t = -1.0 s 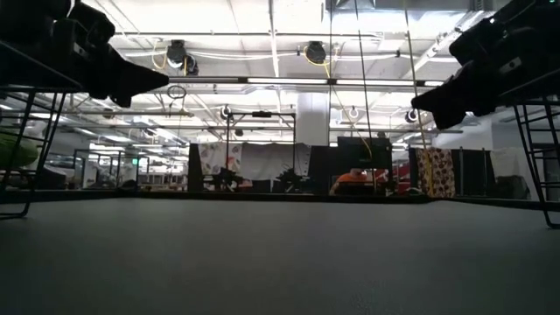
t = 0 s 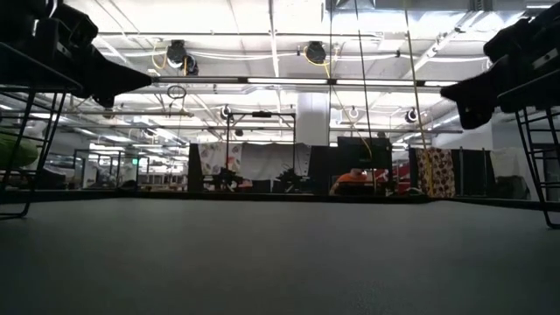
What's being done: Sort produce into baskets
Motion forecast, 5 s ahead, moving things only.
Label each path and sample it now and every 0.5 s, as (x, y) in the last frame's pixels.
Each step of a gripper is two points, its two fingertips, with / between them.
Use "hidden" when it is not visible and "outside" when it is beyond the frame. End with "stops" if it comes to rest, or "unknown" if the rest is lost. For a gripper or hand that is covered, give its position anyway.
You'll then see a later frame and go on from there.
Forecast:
right gripper: (441, 90)/(442, 94) (443, 84)/(444, 88) (444, 78)/(445, 82) stops

